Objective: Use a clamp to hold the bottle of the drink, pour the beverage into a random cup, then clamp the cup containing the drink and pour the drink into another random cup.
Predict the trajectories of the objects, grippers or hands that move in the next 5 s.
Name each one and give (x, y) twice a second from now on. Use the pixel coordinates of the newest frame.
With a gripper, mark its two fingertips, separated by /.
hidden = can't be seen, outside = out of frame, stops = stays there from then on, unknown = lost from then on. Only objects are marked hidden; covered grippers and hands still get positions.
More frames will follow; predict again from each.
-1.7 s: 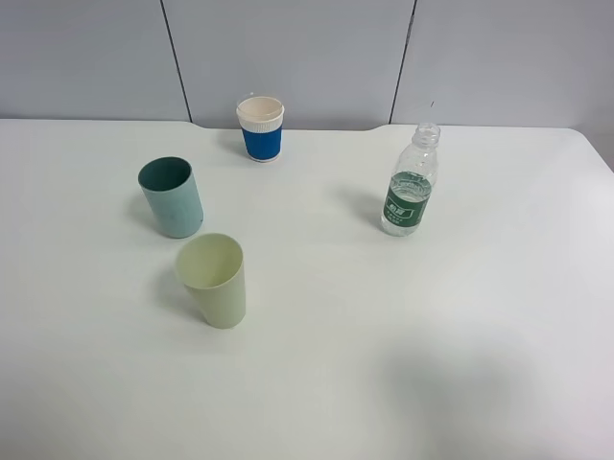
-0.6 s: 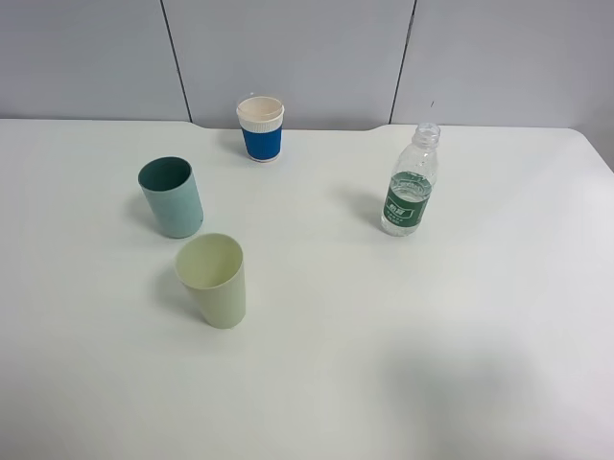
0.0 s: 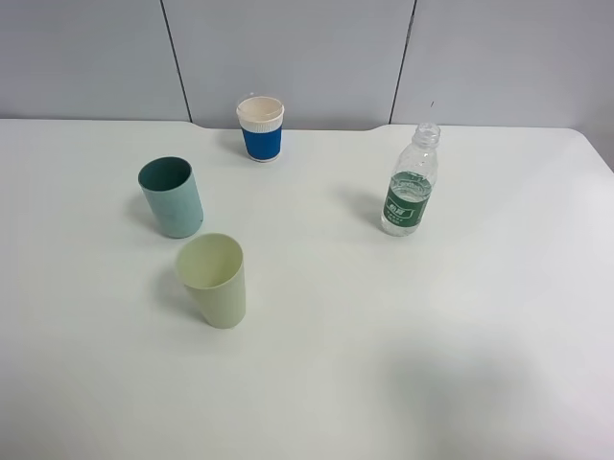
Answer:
black robot gripper: outside outside outside outside outside outside (530, 154)/(534, 140) (443, 188)/(448, 174) (410, 231)/(420, 212) (391, 236)/(440, 210) (378, 220)/(435, 195)

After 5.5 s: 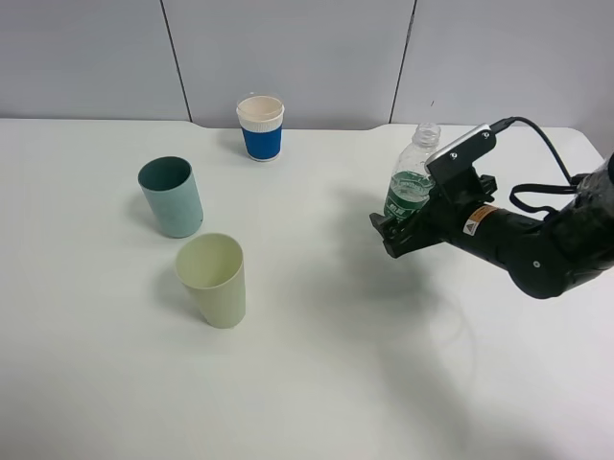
clear water bottle with green label: (411, 182) (411, 182) (412, 181) (413, 180) (412, 167) (378, 152) (326, 132) (272, 118) (233, 139) (234, 153) (233, 157)
black robot gripper: (371, 217)/(432, 191) (378, 210)/(431, 189) (385, 204)/(430, 187) (389, 197)/(428, 186) (388, 188)/(426, 177) (354, 176)/(392, 165) (304, 158)/(340, 145) (257, 147)/(291, 129) (235, 172)/(264, 138) (248, 180)/(263, 140) (255, 180)/(255, 137)

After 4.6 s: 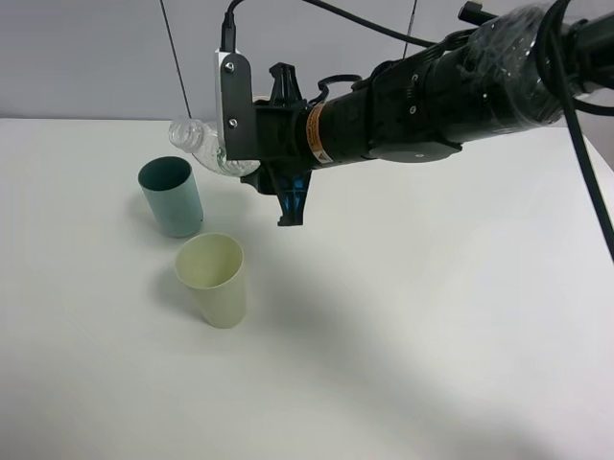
black robot gripper: (249, 181)/(263, 140) (256, 179)/(253, 136) (260, 175)/(245, 134) (264, 168)/(236, 132) (265, 160)/(227, 132) (264, 154)/(221, 134) (263, 152)/(218, 135) (263, 150)/(217, 136) (263, 150)/(217, 136) (260, 149)/(214, 135) (254, 145)/(208, 132)

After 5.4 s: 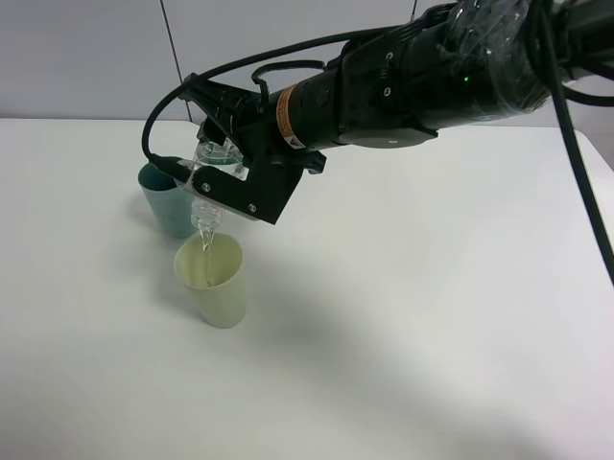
clear water bottle with green label: (221, 156) (224, 158) (225, 160) (223, 161) (221, 162) (217, 163) (215, 164) (212, 167) (209, 169) stops
black robot gripper: (249, 142)/(203, 129) (251, 142)/(205, 131) (251, 141)/(204, 133) (249, 142)/(202, 135) (248, 143)/(200, 136) (243, 143)/(194, 139) (240, 144)/(190, 142) (236, 146)/(186, 145) (231, 148)/(182, 148) stops

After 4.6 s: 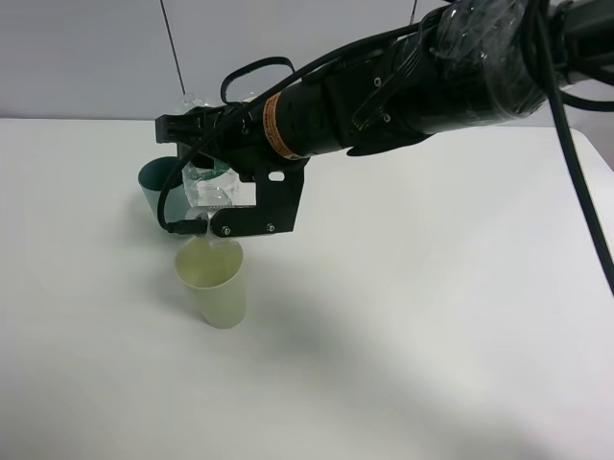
clear water bottle with green label: (211, 169) (206, 171) (210, 159) (217, 135) (241, 120) (274, 111) (307, 103) (338, 110) (361, 125) (361, 147) (362, 151)
black robot gripper: (232, 147)/(182, 151) (229, 151)/(179, 151) (240, 160)/(202, 135) (237, 159)/(238, 119) (243, 150)/(268, 115) (263, 142)/(294, 116) (284, 134)/(319, 116) (312, 139)/(350, 124) (335, 150)/(374, 137) (338, 170)/(375, 157) (340, 172)/(376, 160)

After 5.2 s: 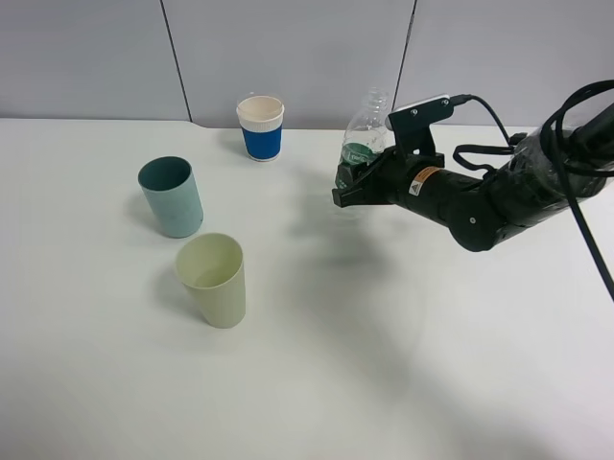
clear water bottle with green label: (362, 151) (357, 160) (353, 164) stops
black robot gripper: (340, 172)/(376, 160) (336, 182)/(373, 169) (335, 186)/(370, 171) (325, 172)/(377, 156) (348, 128)/(402, 113) (399, 67)/(440, 56) (520, 58)/(536, 44) outside outside outside outside

